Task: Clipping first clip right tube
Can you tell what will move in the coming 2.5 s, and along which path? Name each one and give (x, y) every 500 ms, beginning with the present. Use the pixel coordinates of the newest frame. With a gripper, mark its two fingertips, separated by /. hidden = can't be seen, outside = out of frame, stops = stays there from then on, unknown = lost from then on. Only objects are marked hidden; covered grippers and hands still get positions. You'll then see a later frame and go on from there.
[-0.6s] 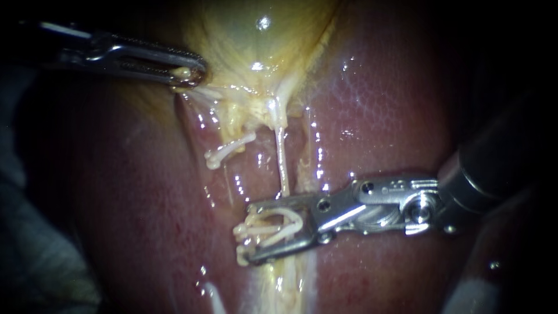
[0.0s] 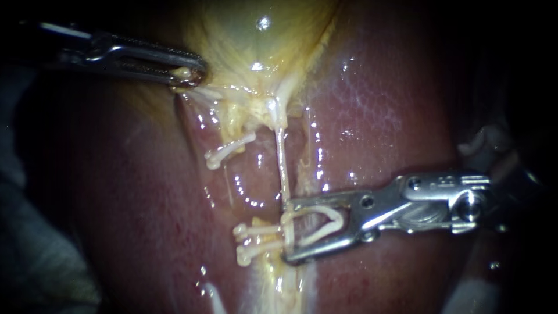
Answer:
white surgical clip: (315, 226) (331, 213) (313, 210) (290, 220) (286, 232) (284, 240)
right gripper: (286, 206)/(286, 259) (302, 193)/(303, 242) (287, 192)/(284, 238) (263, 203)/(260, 248) (260, 217)/(257, 261) (258, 225)/(255, 269)

